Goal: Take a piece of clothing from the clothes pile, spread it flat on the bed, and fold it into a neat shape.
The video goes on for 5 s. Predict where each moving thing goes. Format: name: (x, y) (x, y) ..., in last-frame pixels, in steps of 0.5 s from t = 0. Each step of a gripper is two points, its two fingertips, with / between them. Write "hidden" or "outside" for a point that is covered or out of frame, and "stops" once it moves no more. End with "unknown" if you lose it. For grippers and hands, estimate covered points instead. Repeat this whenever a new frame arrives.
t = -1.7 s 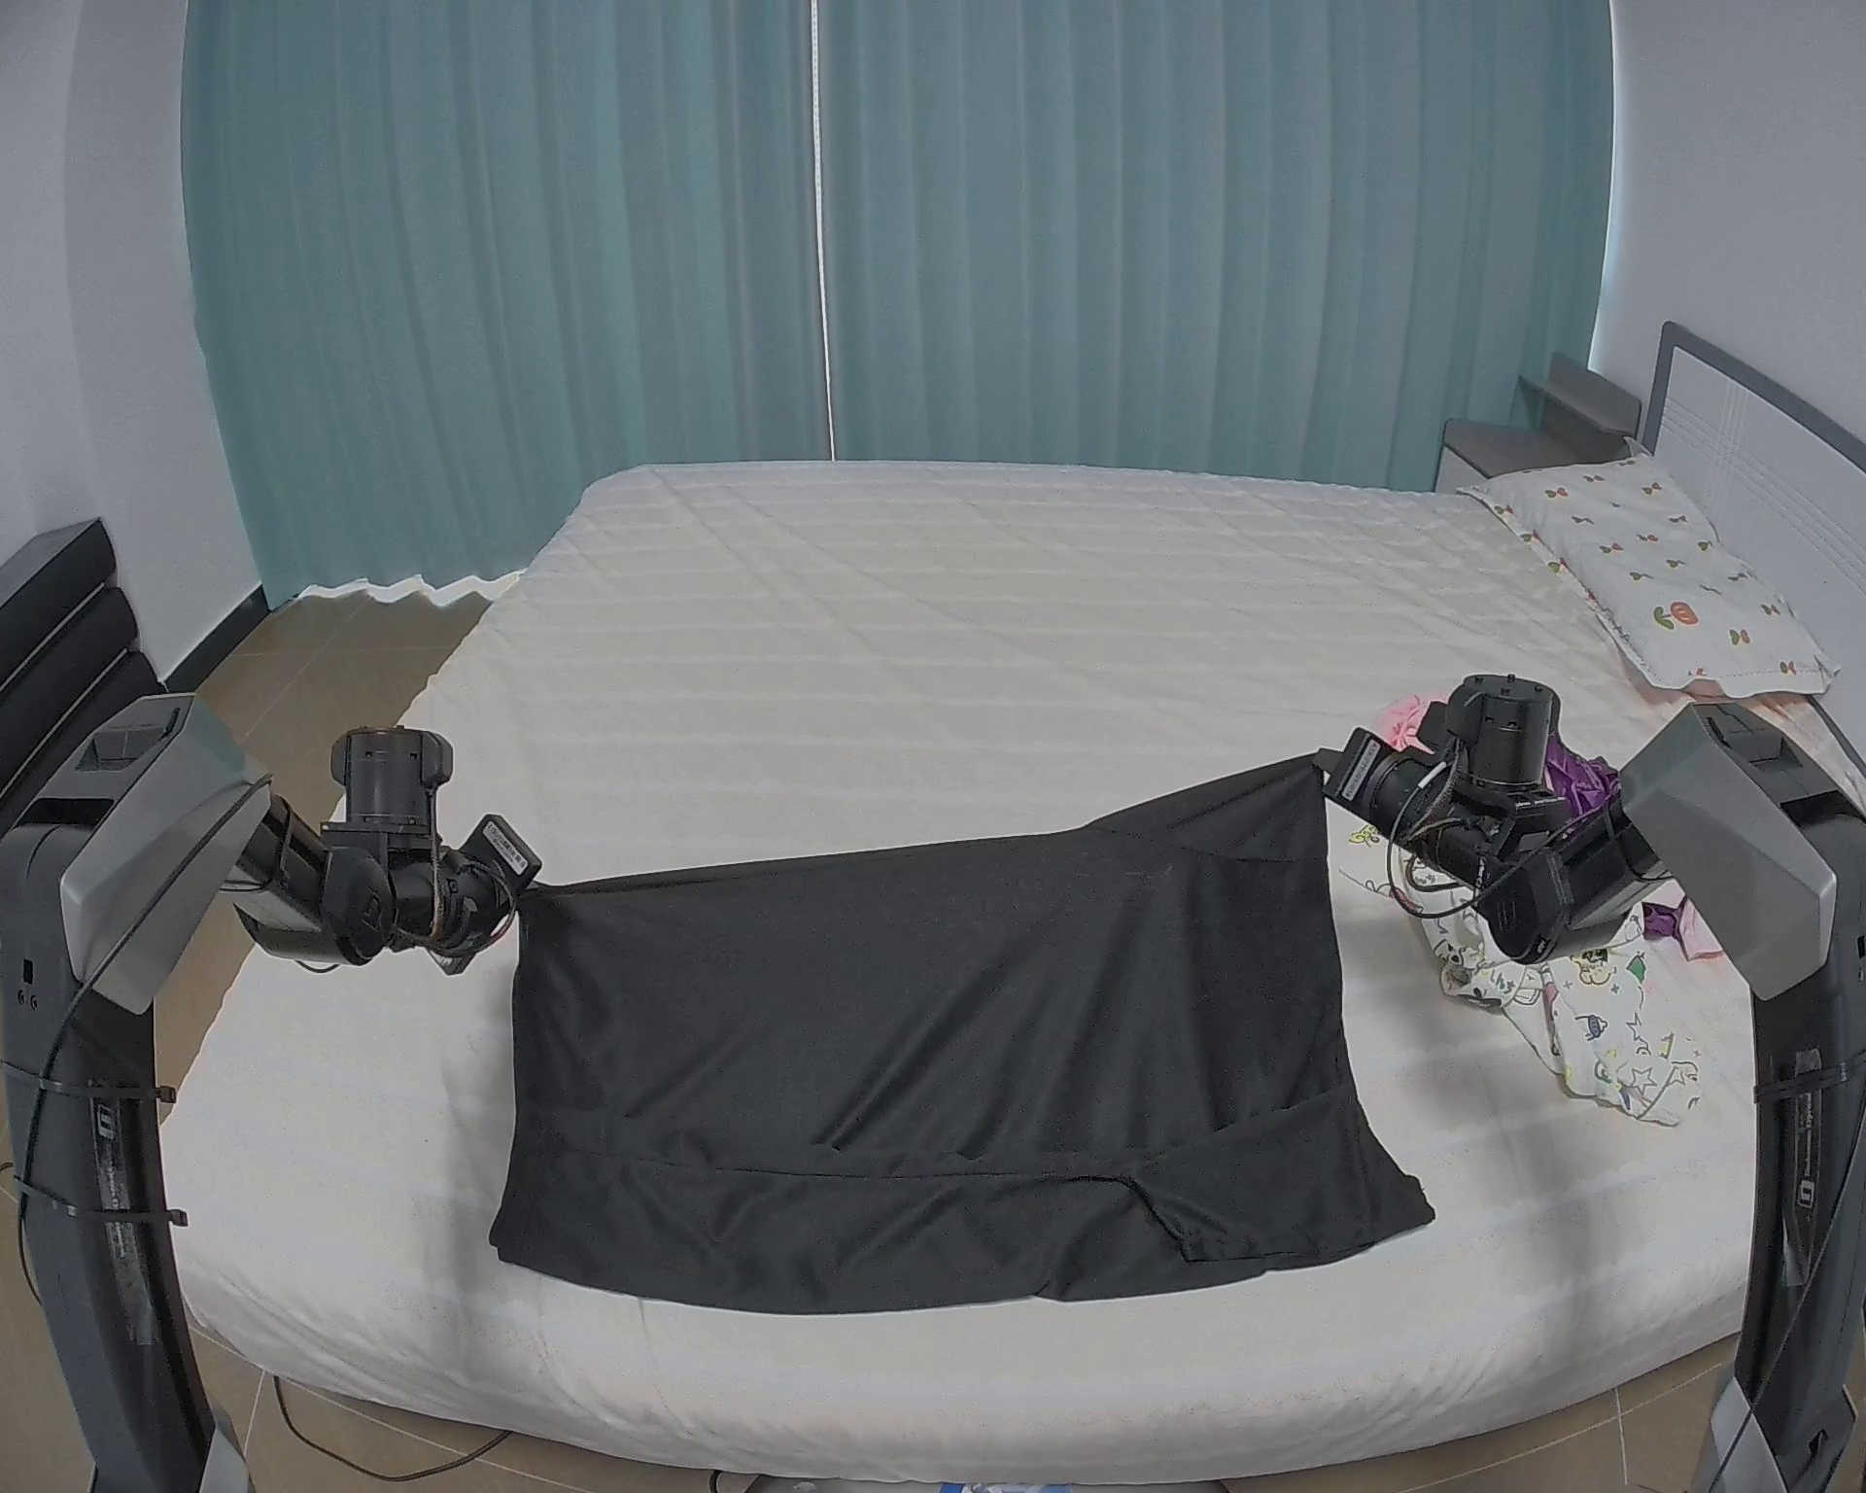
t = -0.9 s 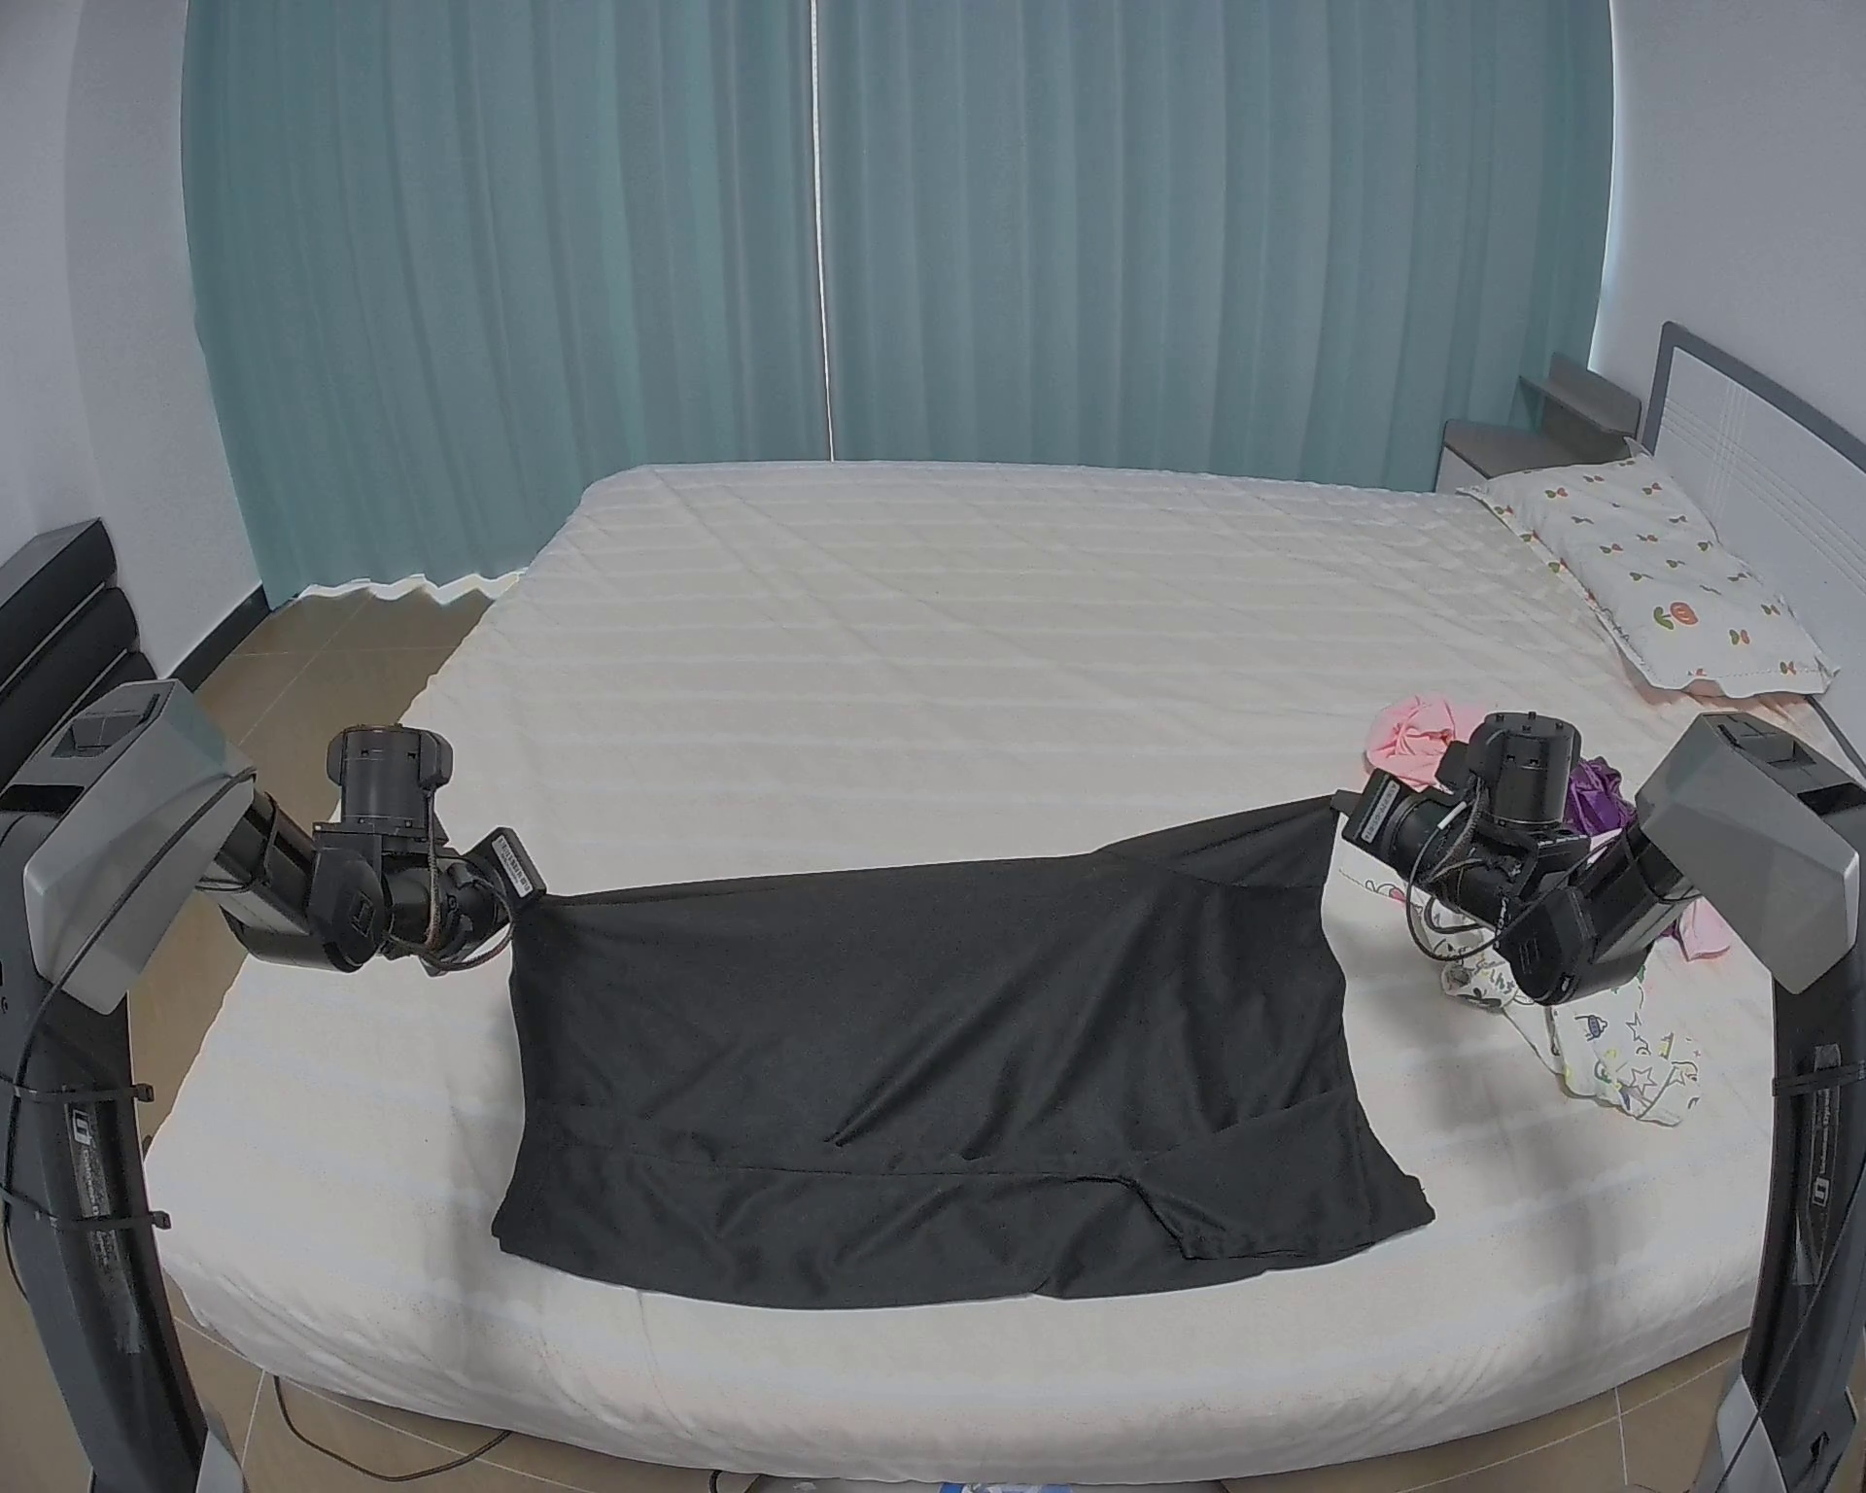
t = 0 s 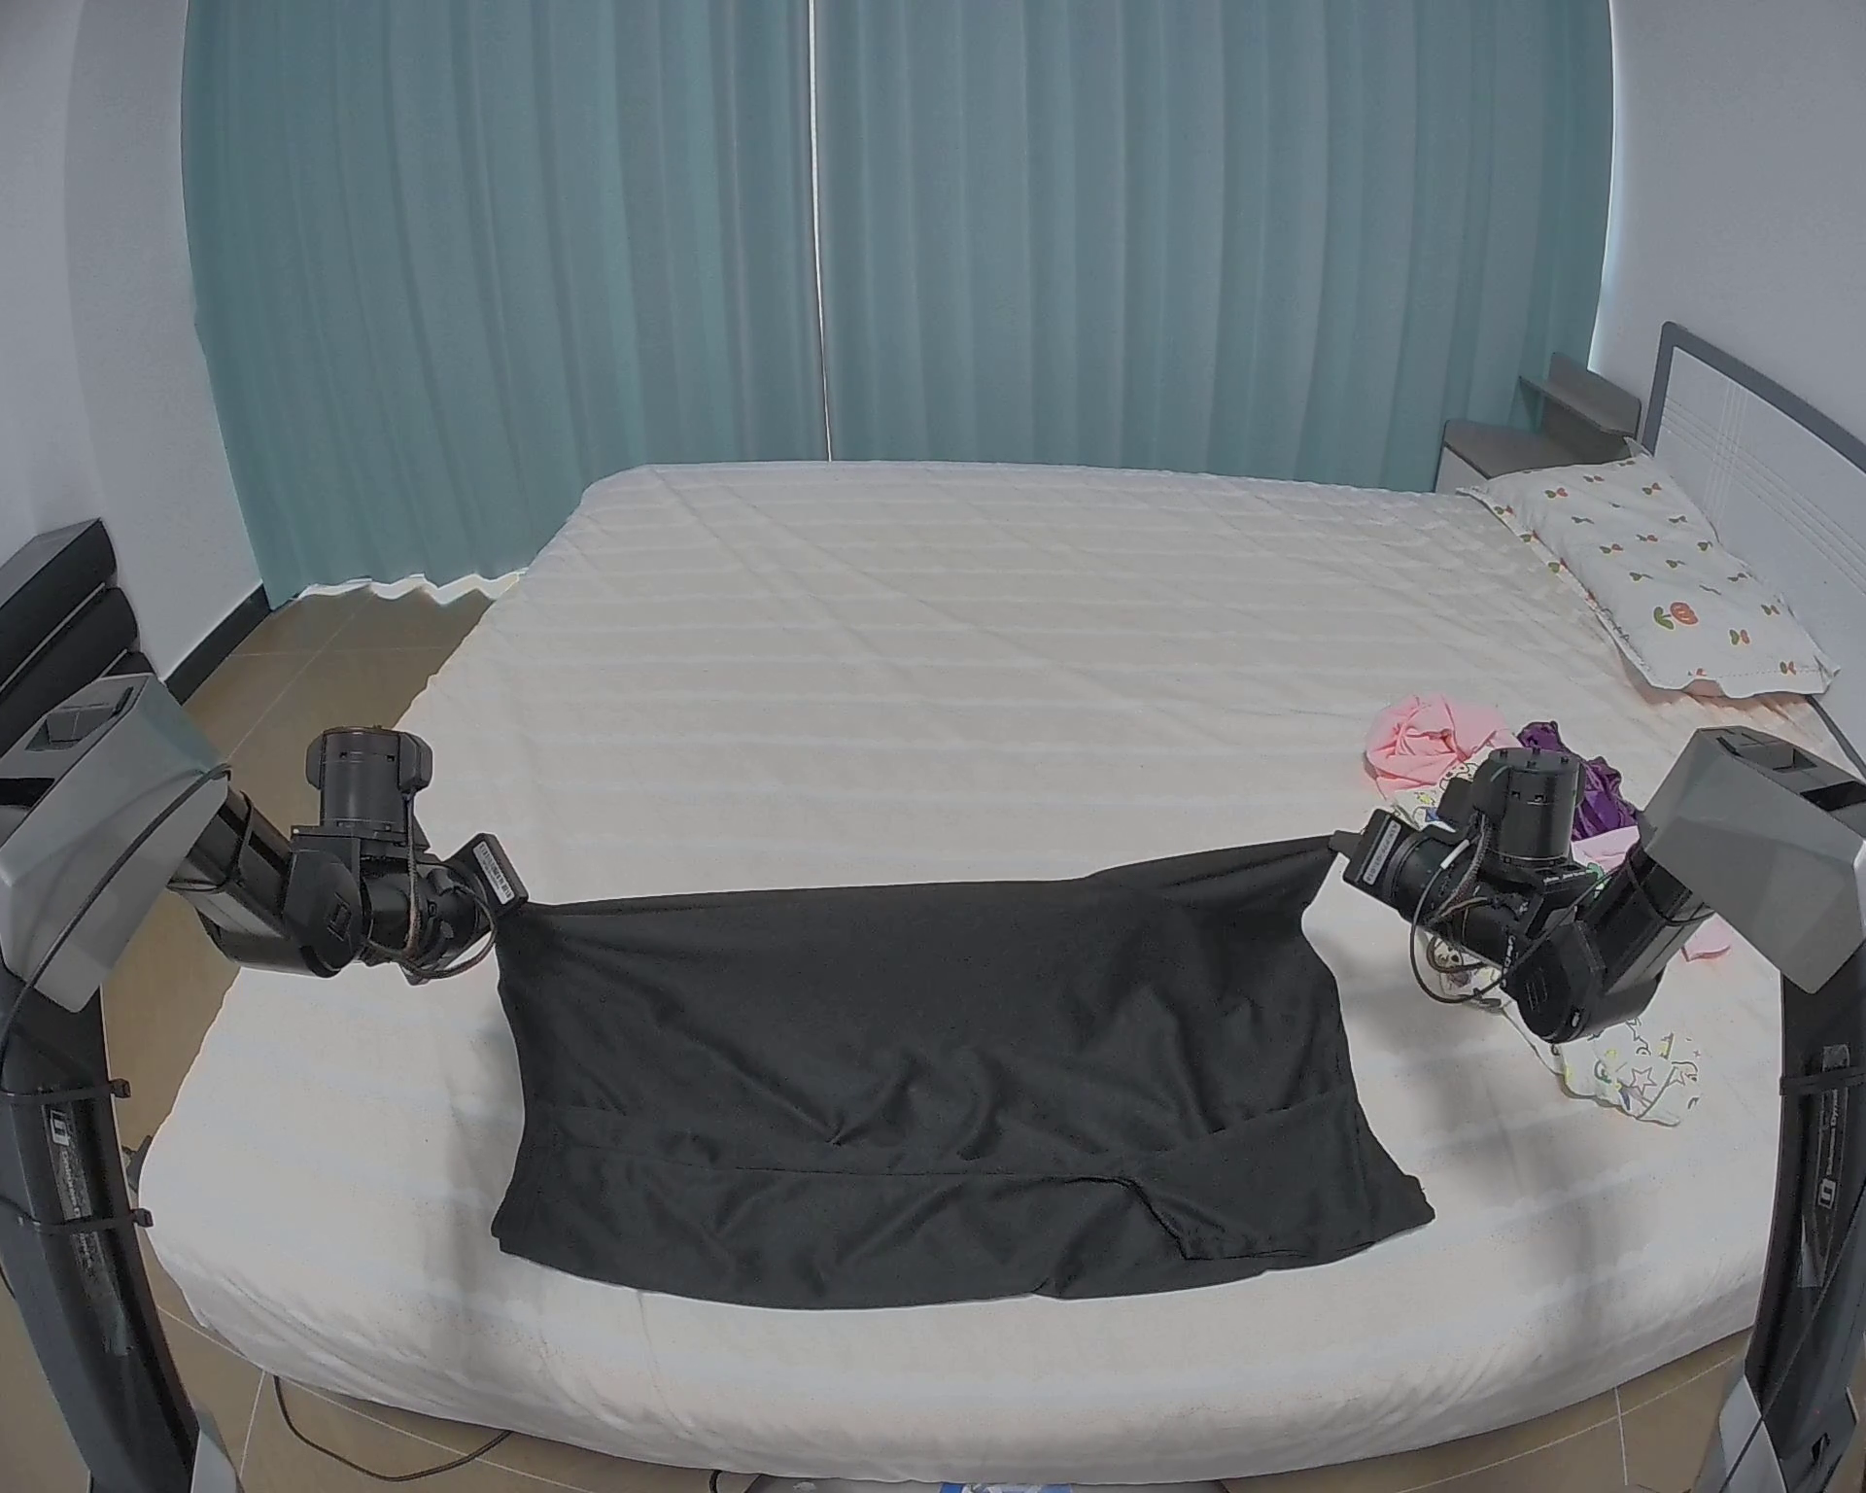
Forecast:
black garment: (942, 1076) (955, 1110) (968, 1142) stops
robot's left gripper: (505, 913)/(511, 908) (504, 993)/(511, 989) (513, 1078)/(520, 1075) (479, 1119)/(572, 1092) (470, 1121)/(554, 1046) (474, 1094)/(536, 992) (474, 1098)/(536, 995) (474, 1098)/(536, 996) (474, 1098)/(536, 997) (481, 1112)/(550, 1014) (490, 1172)/(577, 1089)
robot's right gripper: (1346, 839)/(1351, 842) (1359, 935)/(1364, 937) (1345, 1045)/(1350, 1046) (1301, 1059)/(1378, 1073) (1273, 985)/(1360, 1015) (1233, 979)/(1320, 1008) (1235, 1001)/(1320, 1029) (1263, 1037)/(1277, 1041) (1312, 1036)/(1317, 1038) (1268, 1028)/(1354, 1053) (1284, 1004)/(1366, 1046)

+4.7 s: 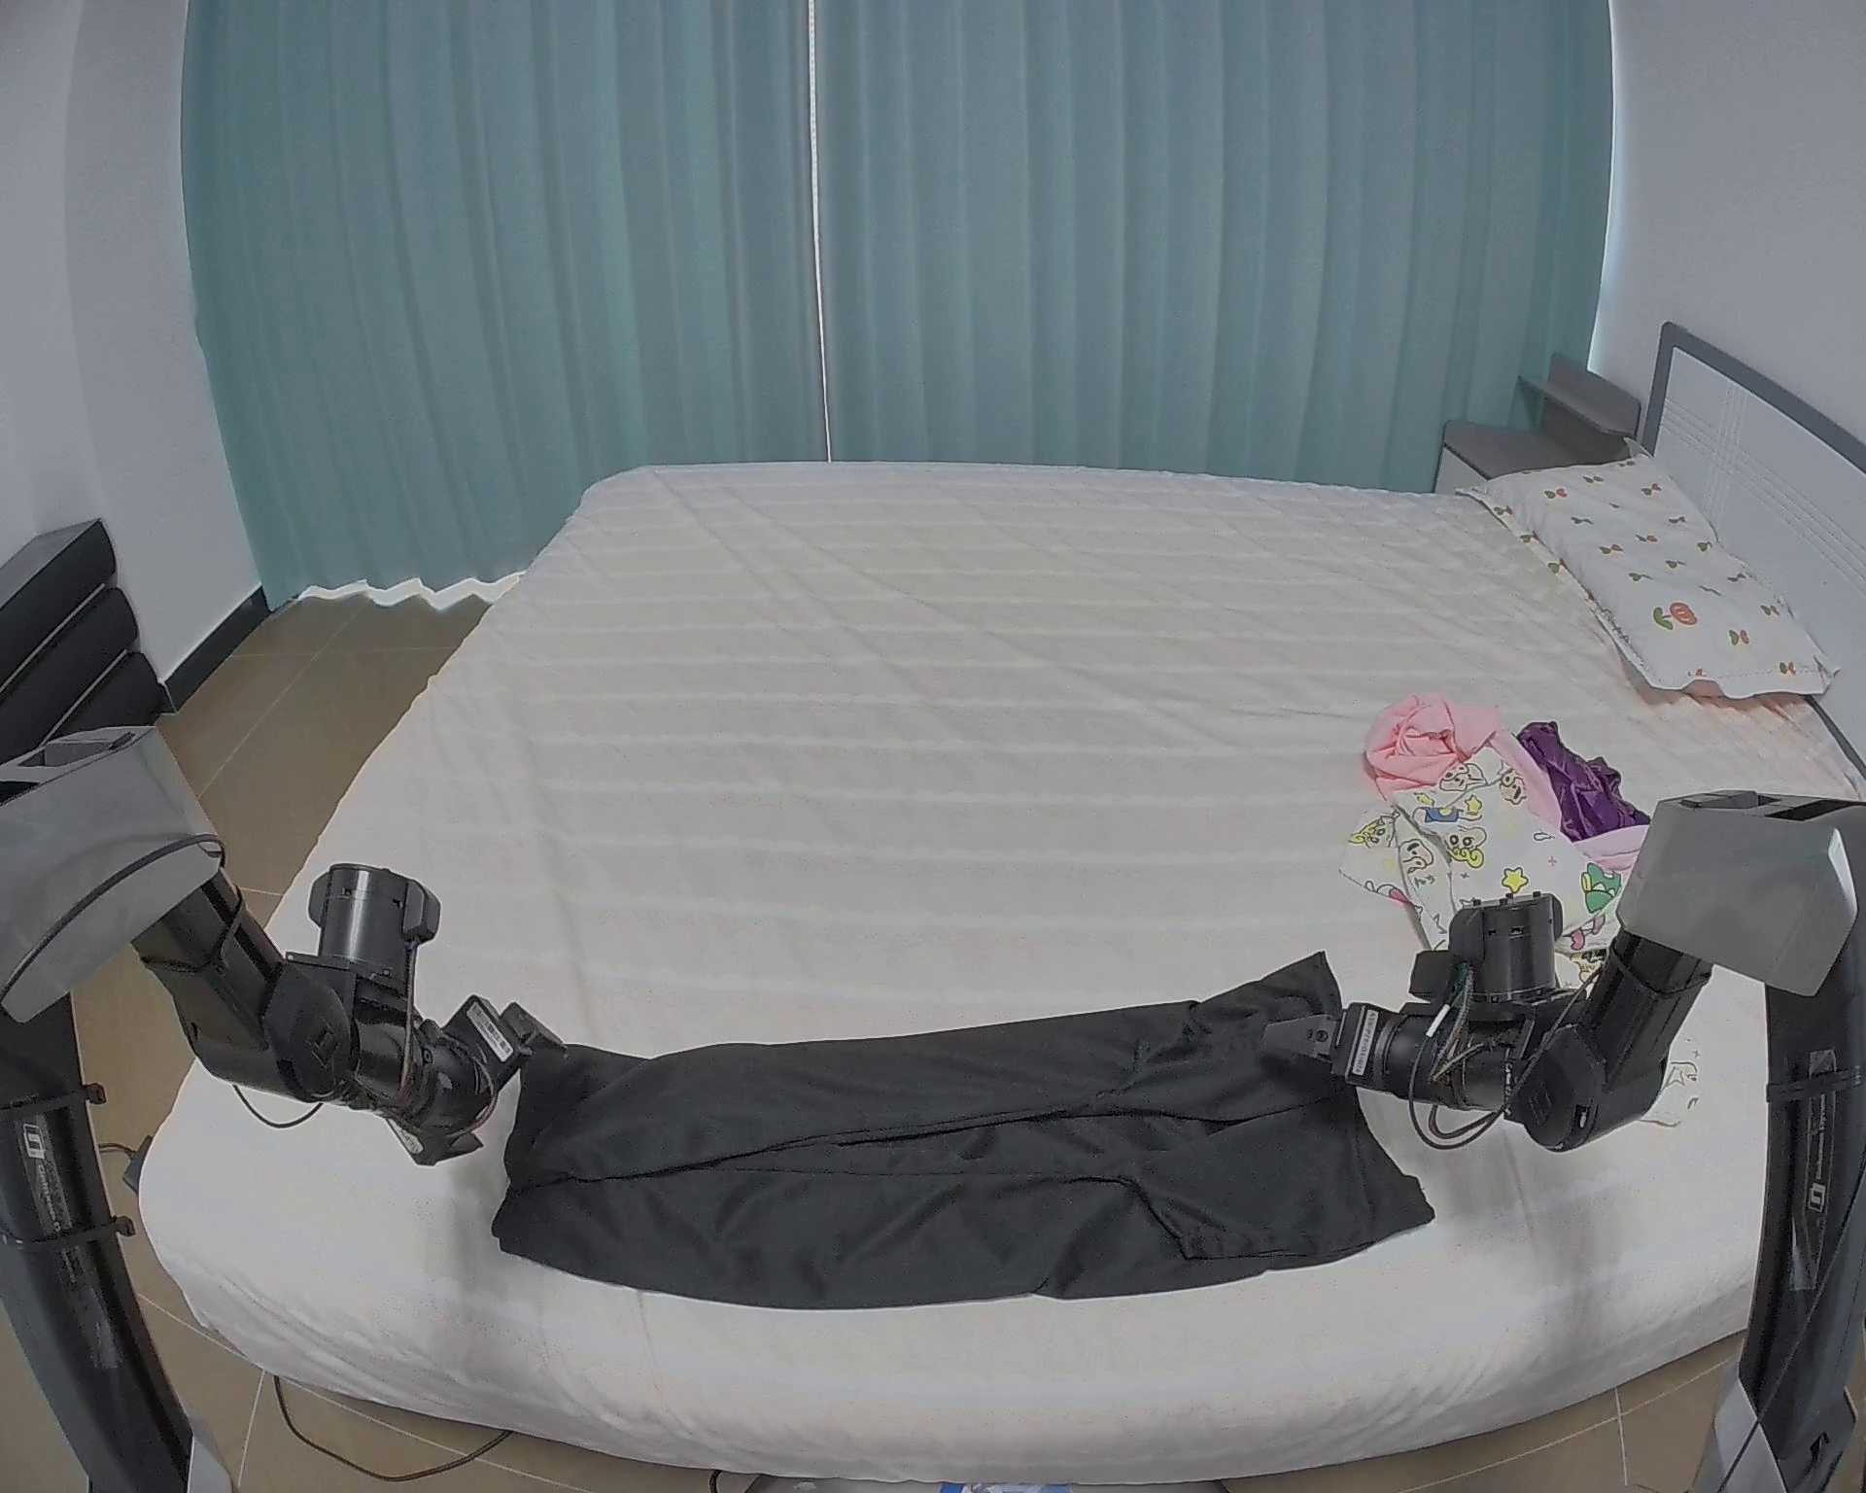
black garment: (971, 1149) (971, 1149) (971, 1149) (969, 1148) (965, 1146) (965, 1146) (963, 1144) (951, 1129) (943, 1100) (948, 1115) (954, 1131)
robot's left gripper: (482, 1144)/(564, 1058) (495, 1176)/(586, 1098) (537, 1134)/(542, 1130) (525, 1078)/(529, 1073) (510, 1006)/(514, 1000) (507, 1009)/(511, 1003) (506, 1004)/(510, 998) (505, 917)/(510, 912) (493, 921)/(497, 915) (522, 1017)/(527, 1012) (504, 1051)/(508, 1046)
robot's right gripper: (1274, 1025)/(1360, 1051) (1294, 1002)/(1375, 1048) (1324, 1000)/(1404, 1065) (1292, 1036)/(1369, 1116) (1253, 1005)/(1330, 1093) (1245, 1003)/(1324, 1088) (1288, 1044)/(1293, 1049) (1297, 961)/(1301, 966) (1315, 877)/(1319, 882) (1342, 922)/(1346, 928) (1363, 947)/(1367, 953)

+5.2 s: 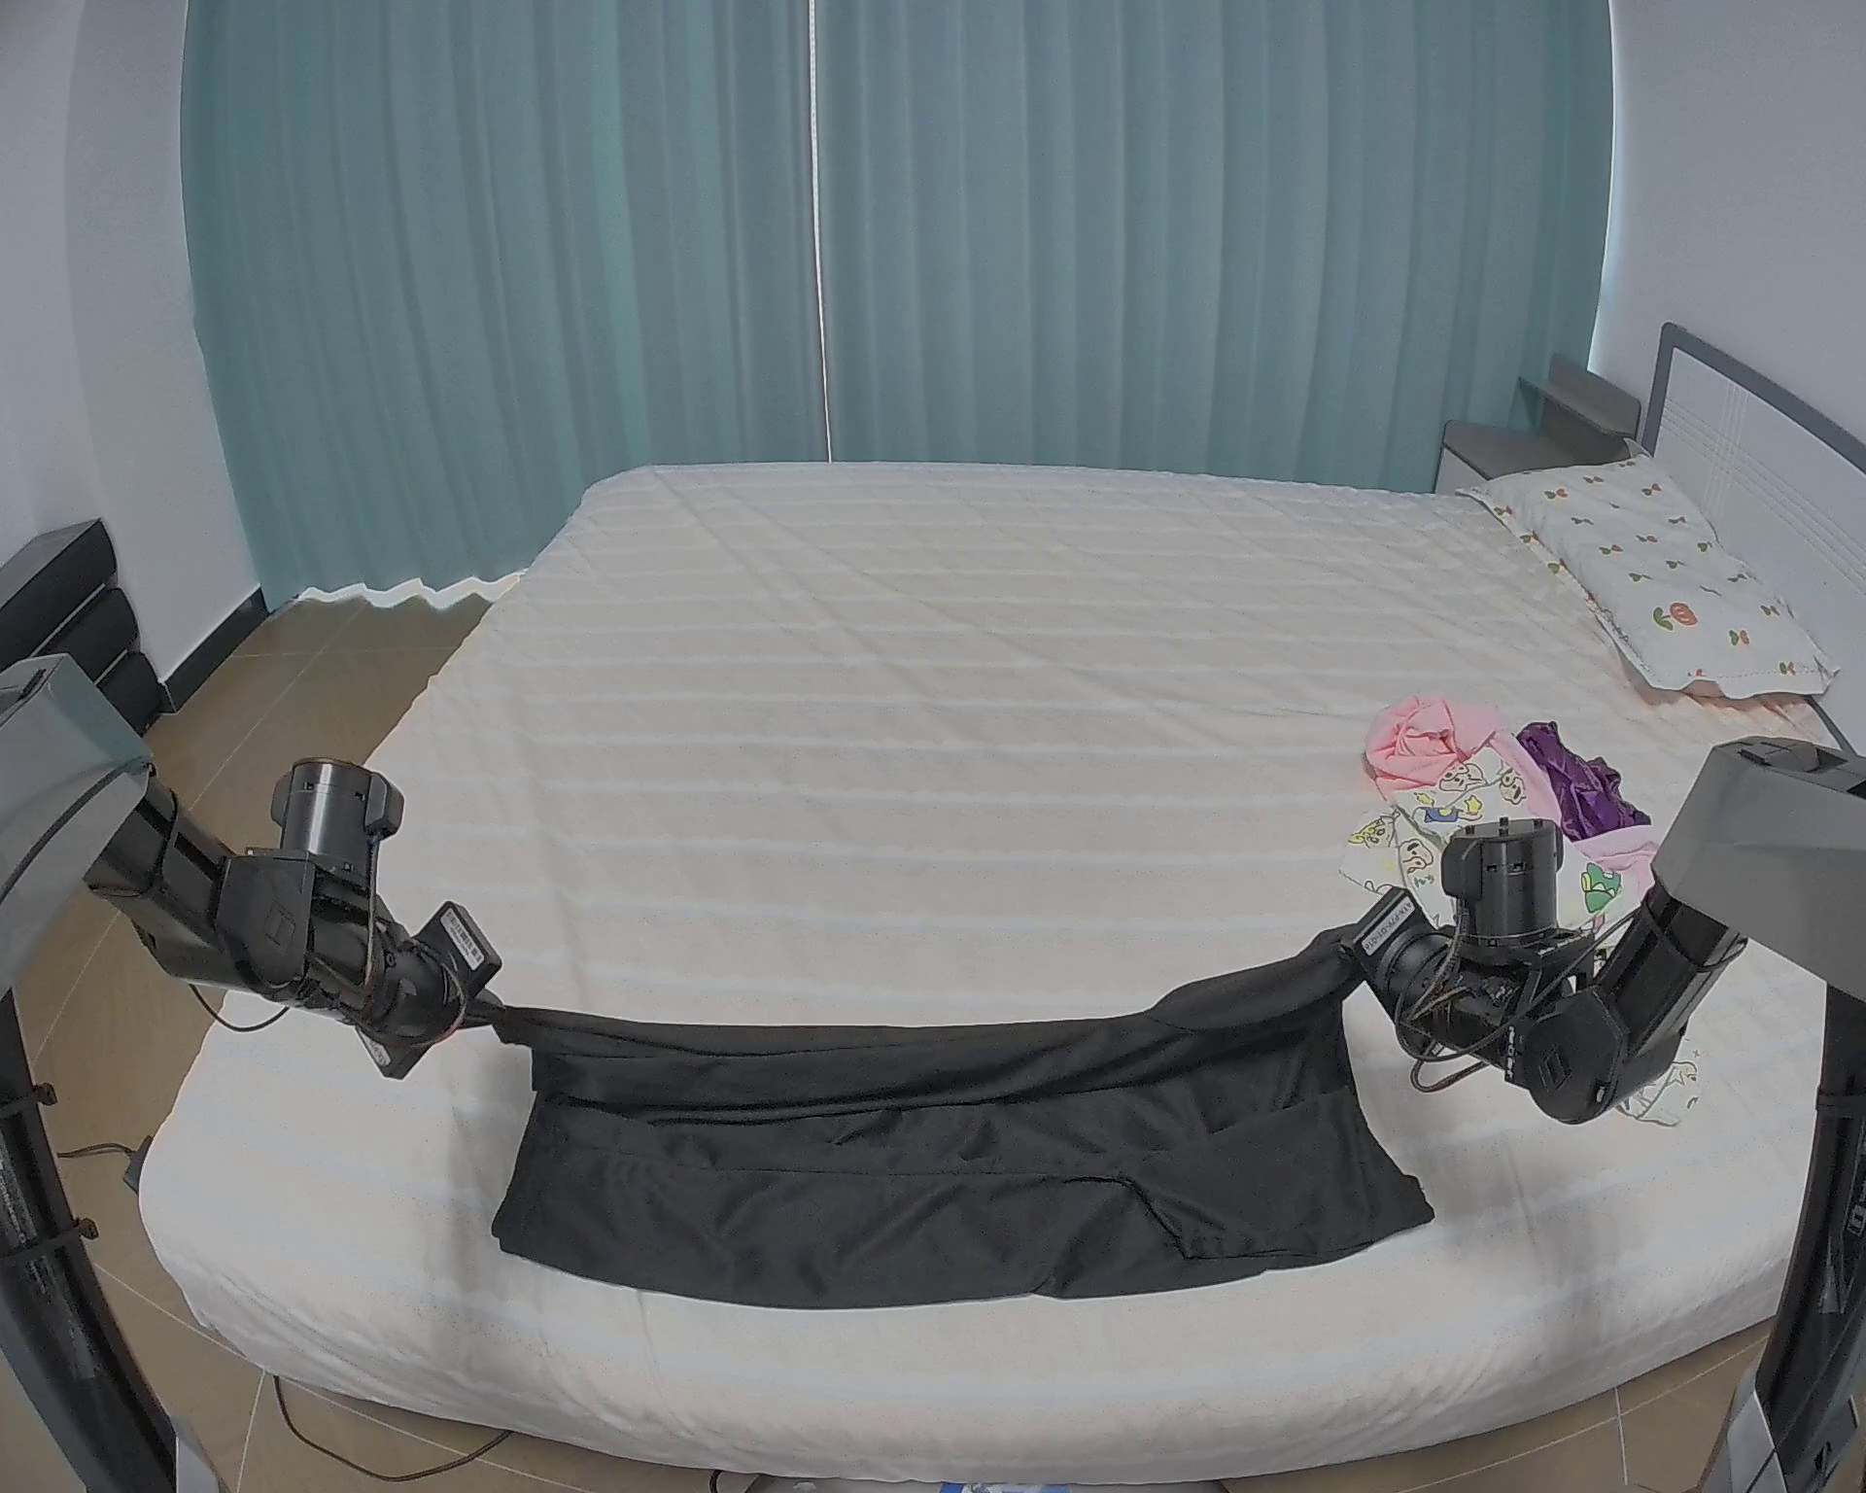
black garment: (956, 1137) (939, 1085) (939, 1073) (938, 1072) (936, 1071) (936, 1068) (937, 1070) (942, 1101) (957, 1142) stops
robot's left gripper: (495, 1000)/(500, 994) (502, 895)/(506, 888) (470, 883)/(473, 877) (479, 904)/(483, 898) (485, 863)/(488, 857) (462, 884)/(465, 878) (472, 886)/(475, 880) (480, 952)/(483, 946) (478, 1080)/(482, 1076) (457, 1148)/(506, 1119) (428, 1161)/(511, 1077)
robot's right gripper: (1349, 937)/(1353, 942) (1333, 846)/(1335, 852) (1336, 826)/(1339, 831) (1343, 820)/(1346, 826) (1314, 828)/(1317, 833) (1288, 814)/(1291, 818) (1308, 819)/(1312, 823) (1316, 904)/(1320, 908) (1322, 1042)/(1327, 1044) (1290, 1087)/(1339, 1098) (1322, 996)/(1415, 1028)

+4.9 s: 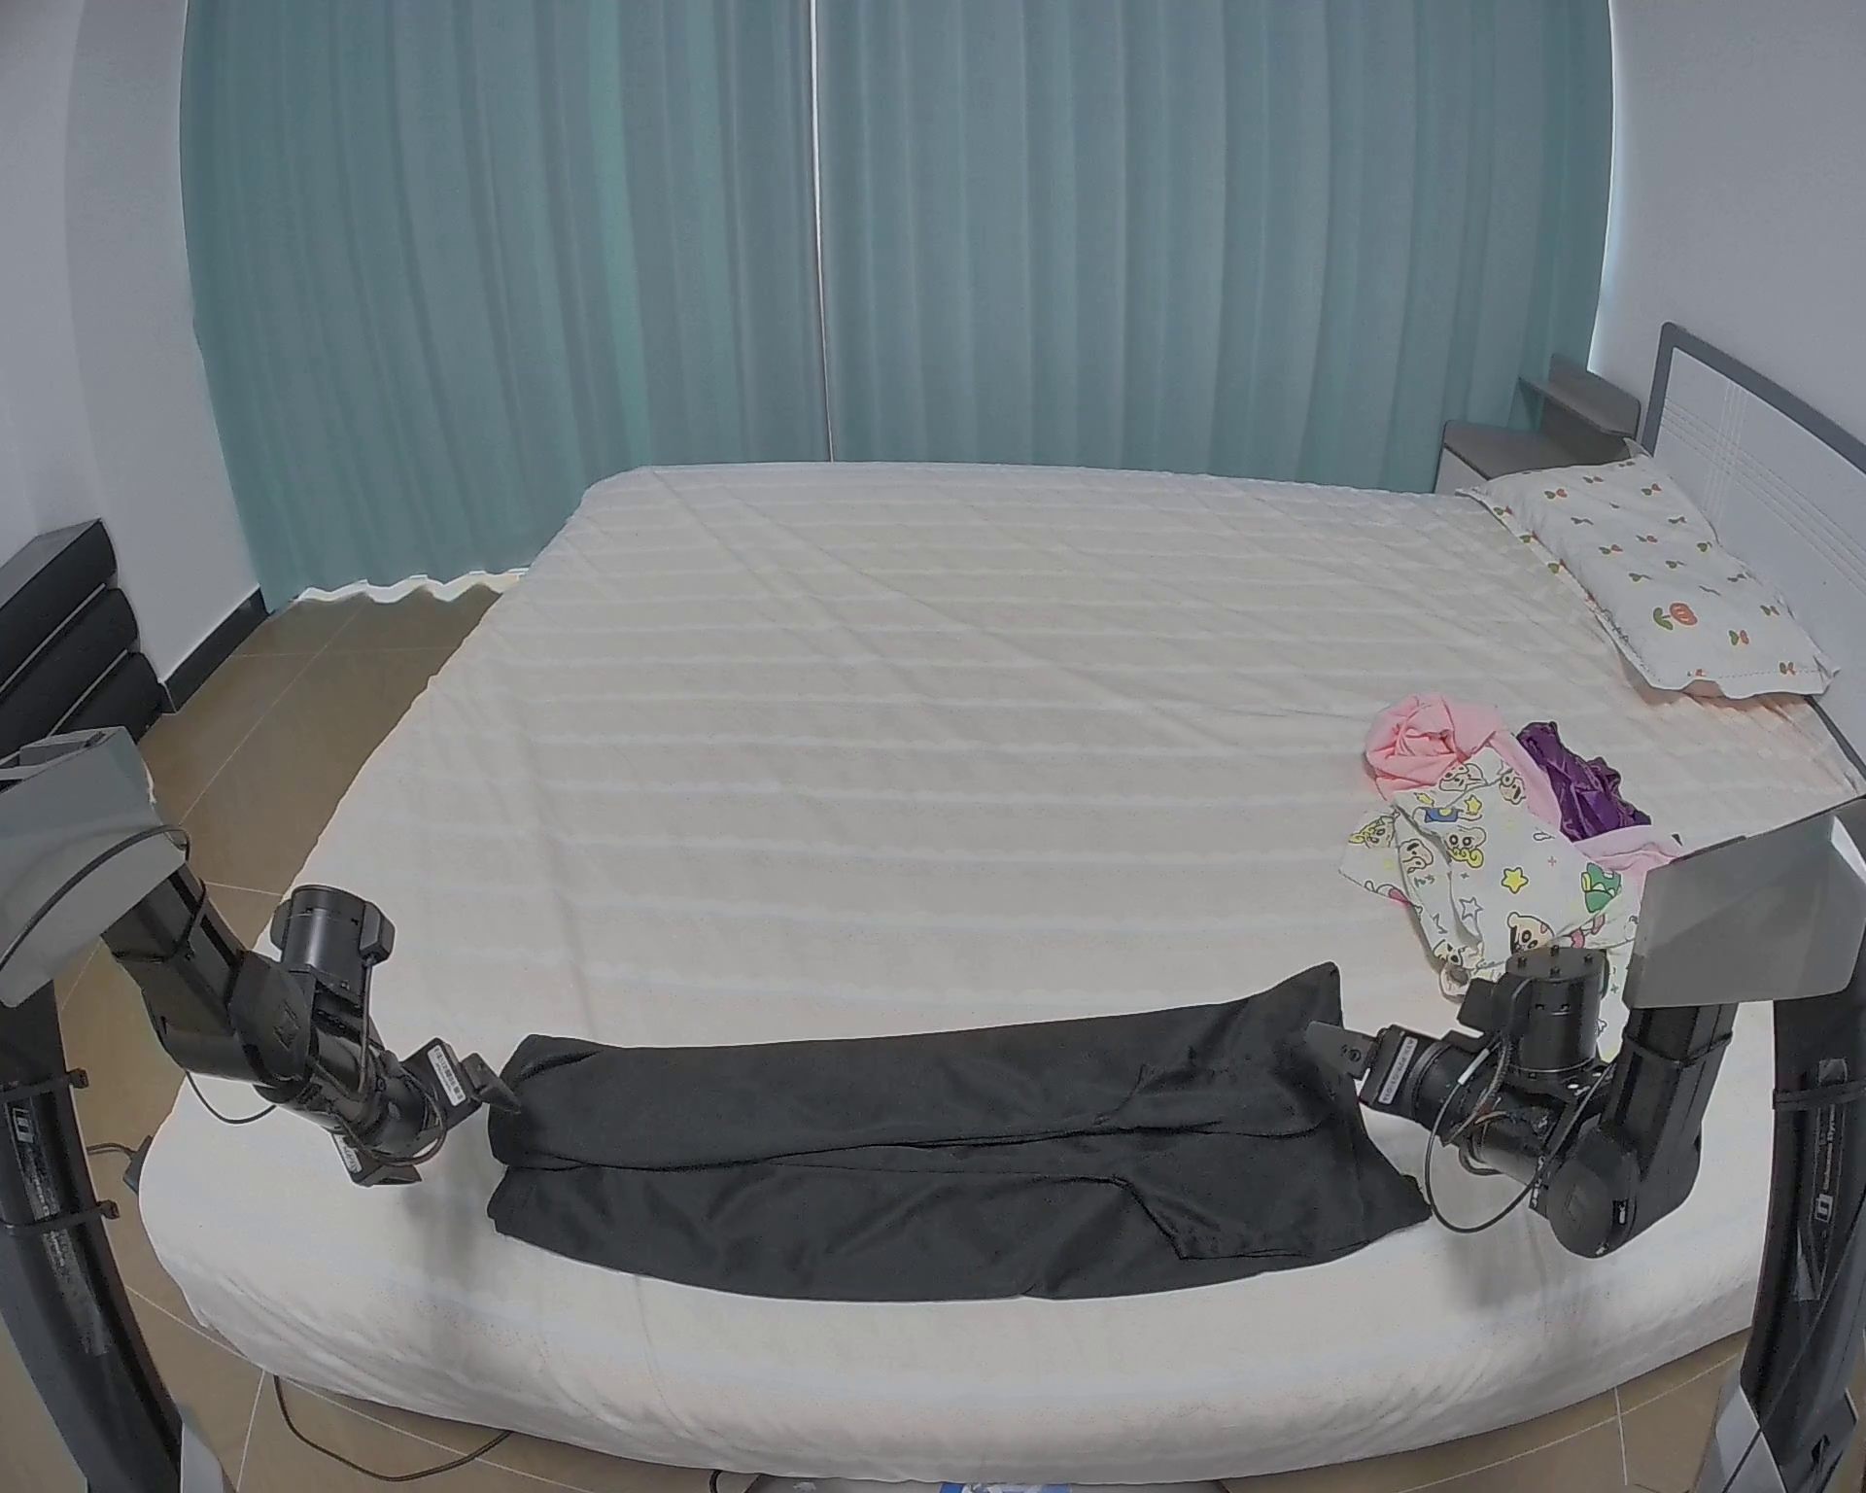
robot's left gripper: (421, 1169)/(512, 1099) (471, 1085)/(528, 973) (485, 1115)/(542, 1004) stops
robot's right gripper: (1320, 1014)/(1414, 1045) (1222, 961)/(1321, 989) (1229, 994)/(1320, 1024) (1245, 1002)/(1333, 1042) (1283, 1053)/(1300, 1060) (1296, 1002)/(1301, 1004) (1286, 994)/(1291, 996) (1250, 964)/(1342, 992) (1148, 974)/(1252, 987) (1139, 1010)/(1196, 1011) (1153, 994)/(1159, 994)

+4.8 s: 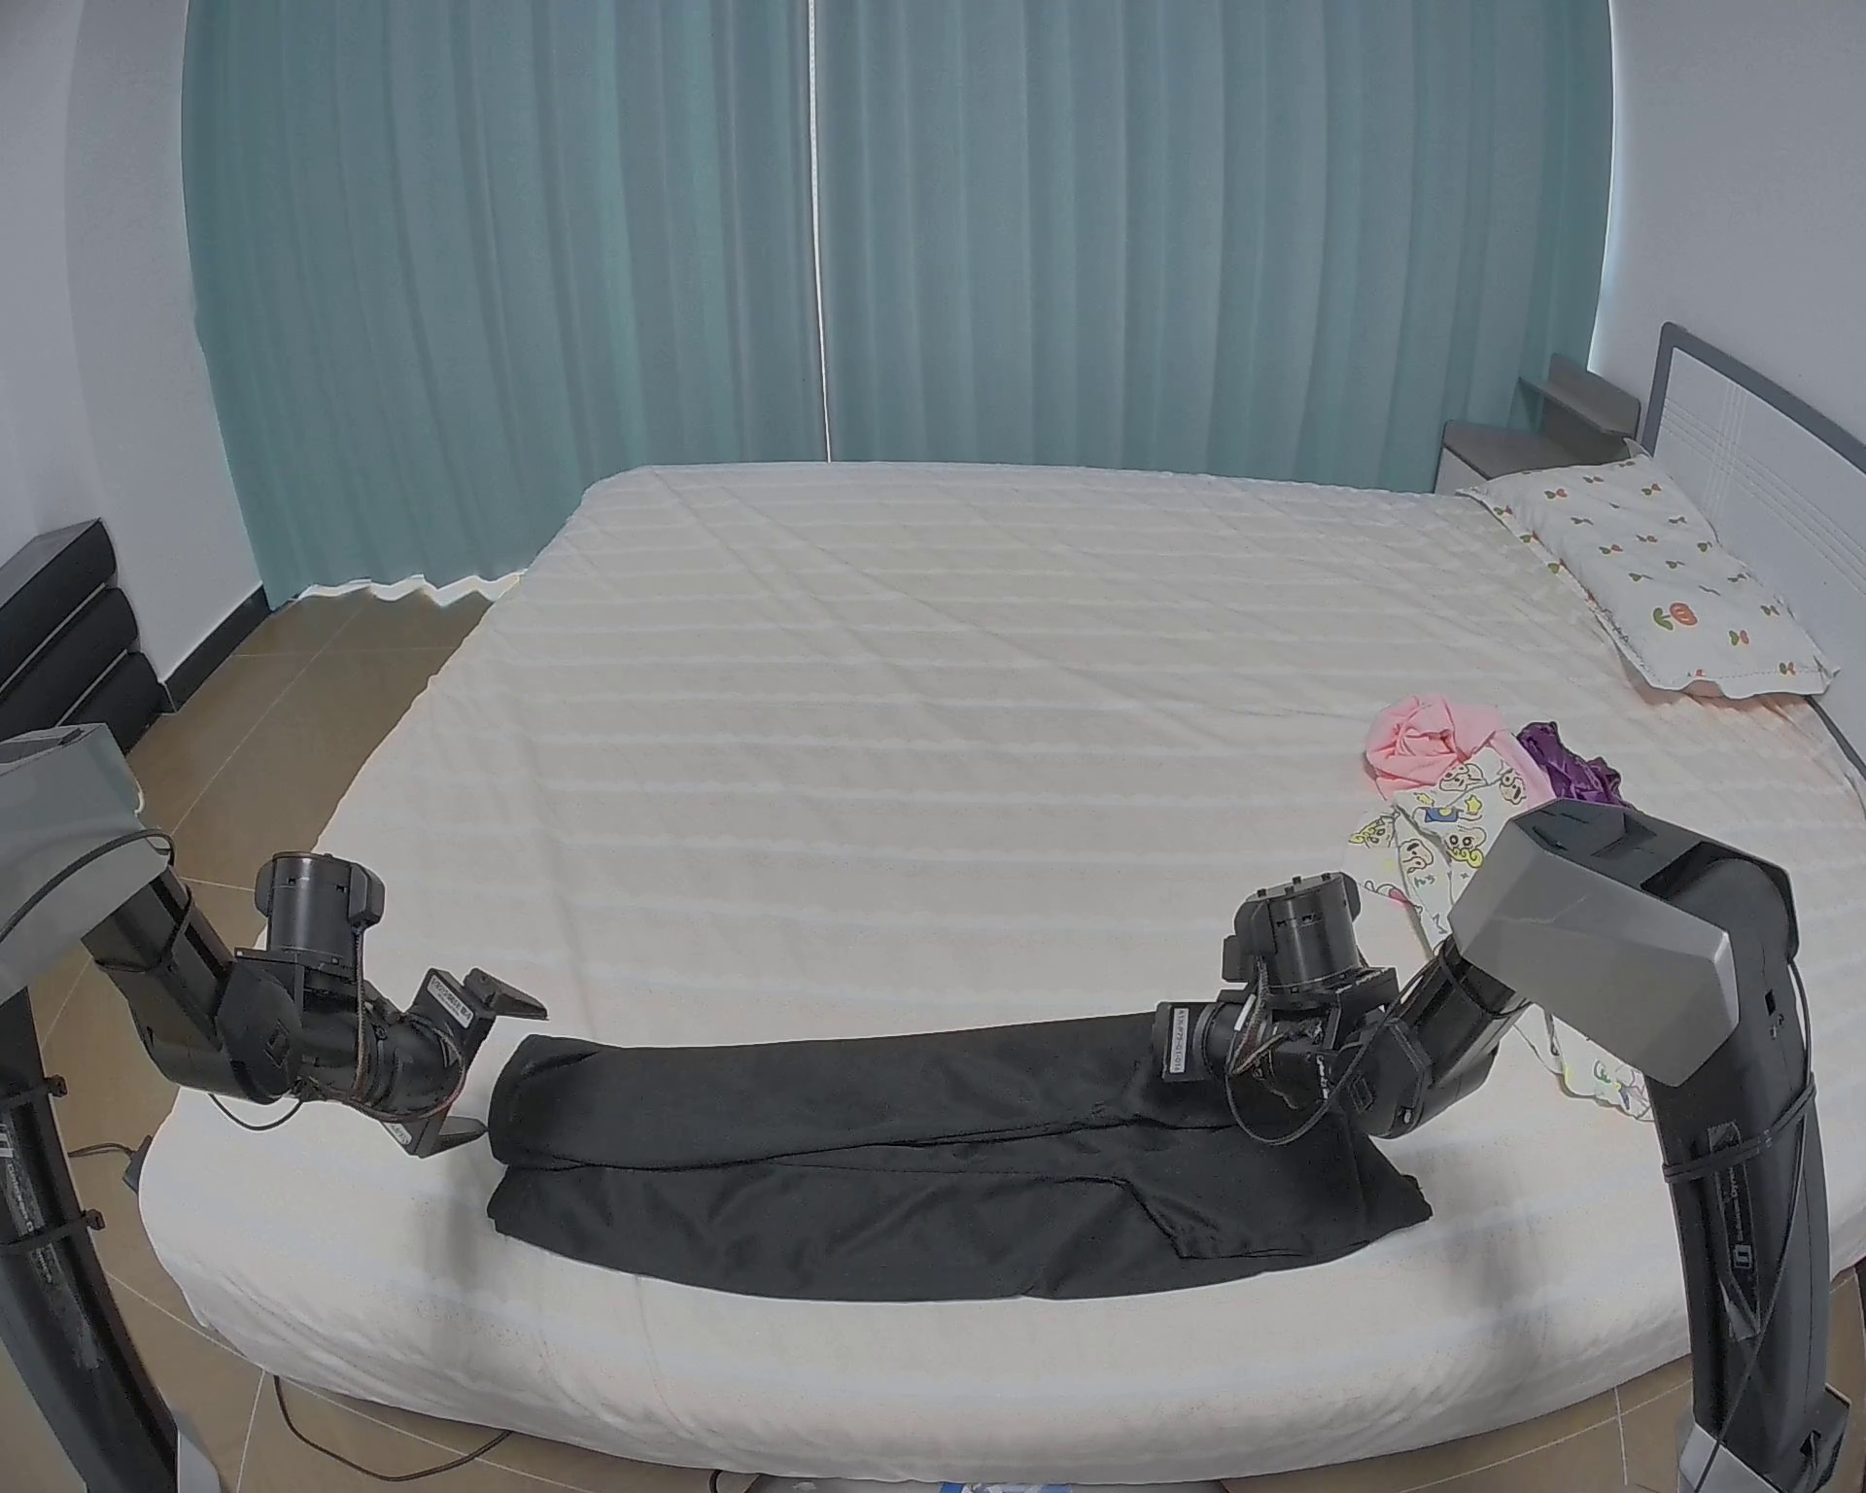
robot's left gripper: (485, 1122)/(543, 1012) (486, 1122)/(543, 1011) (486, 1122)/(543, 1011) (485, 1122)/(543, 1011) (486, 1122)/(543, 1011) (485, 1122)/(543, 1011) (486, 1122)/(543, 1012) (486, 1123)/(544, 1013) (478, 1135)/(553, 1040) (487, 1154)/(578, 1083) (525, 1110)/(530, 1106)
robot's right gripper: (1161, 1020)/(1167, 1020) (1127, 978)/(1133, 978) (1077, 967)/(1185, 974) (1195, 944)/(1297, 967) (1210, 992)/(1292, 1009) (1262, 966)/(1267, 968) (1285, 968)/(1290, 969) (1241, 958)/(1324, 982) (1286, 941)/(1371, 1000) (1317, 943)/(1389, 1020) (1316, 969)/(1390, 1045)

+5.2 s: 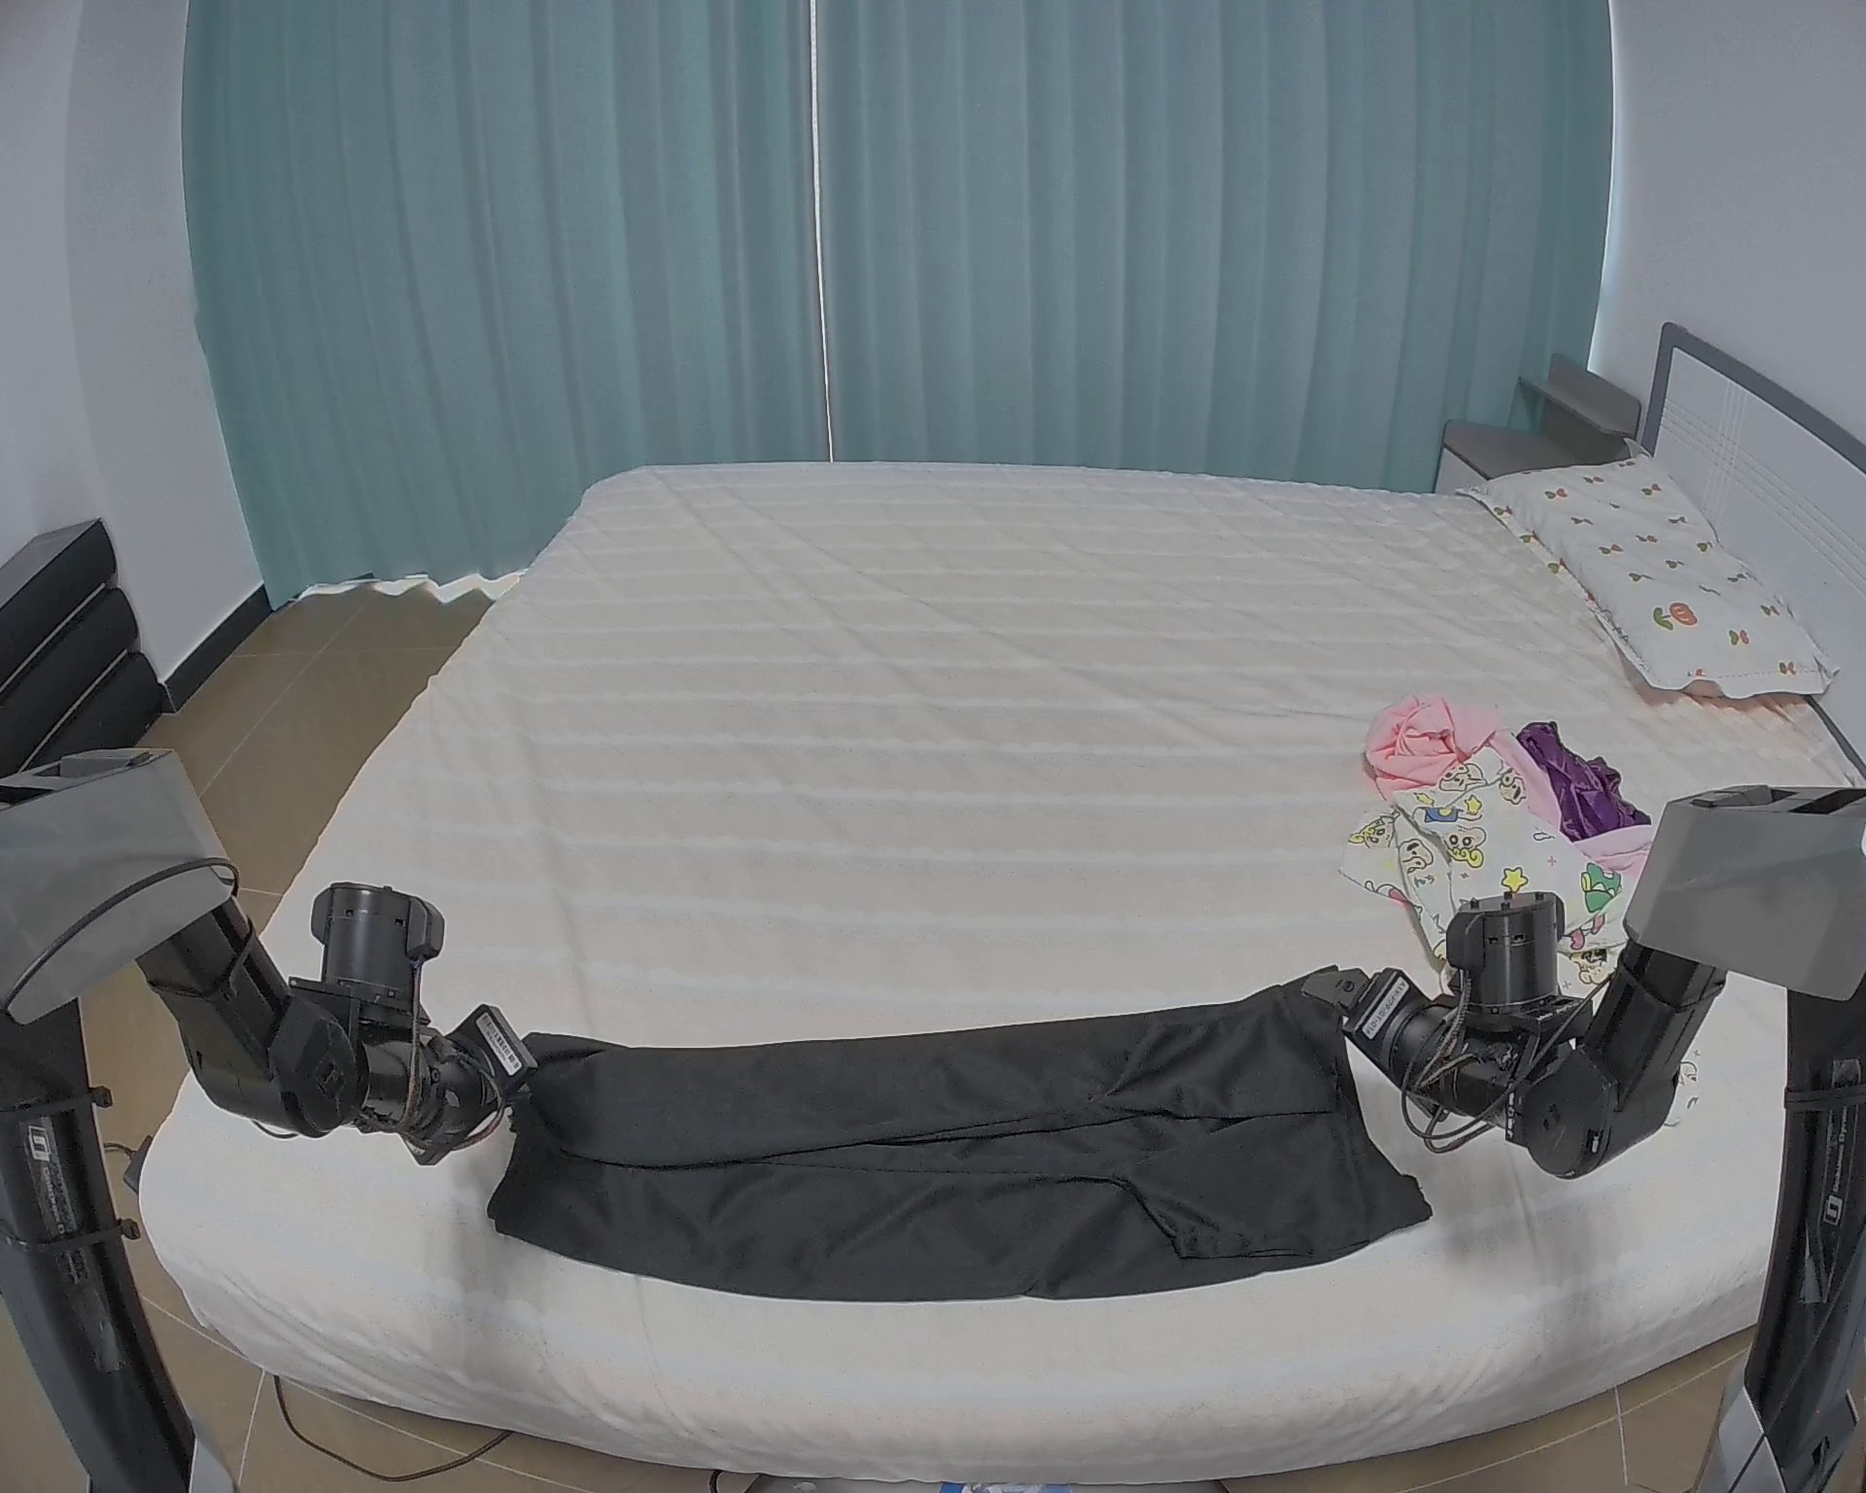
black garment: (965, 1149) (962, 1146) (959, 1146) (959, 1144) (958, 1143) (947, 1121) (940, 1106) (952, 1136) stops
robot's left gripper: (519, 1086)/(524, 1082) (507, 1019)/(512, 1014) (506, 1002)/(510, 997) (506, 996)/(511, 991) (507, 986)/(511, 980) (502, 913)/(506, 907) (499, 901)/(503, 895) (505, 1039)/(510, 1034) (510, 1103)/(515, 1099) (467, 1149)/(558, 1083) (460, 1189)/(557, 1130)
robot's right gripper: (1314, 986)/(1389, 1060) (1297, 1012)/(1374, 1091) (1268, 1023)/(1349, 1101) (1267, 1043)/(1308, 1080) (1293, 1050)/(1297, 1054) (1297, 959)/(1301, 964) (1330, 936)/(1333, 941) (1332, 1026)/(1337, 1030) (1325, 1064)/(1330, 1067) (1298, 1042)/(1377, 1095) (1348, 1047)/(1425, 1124)

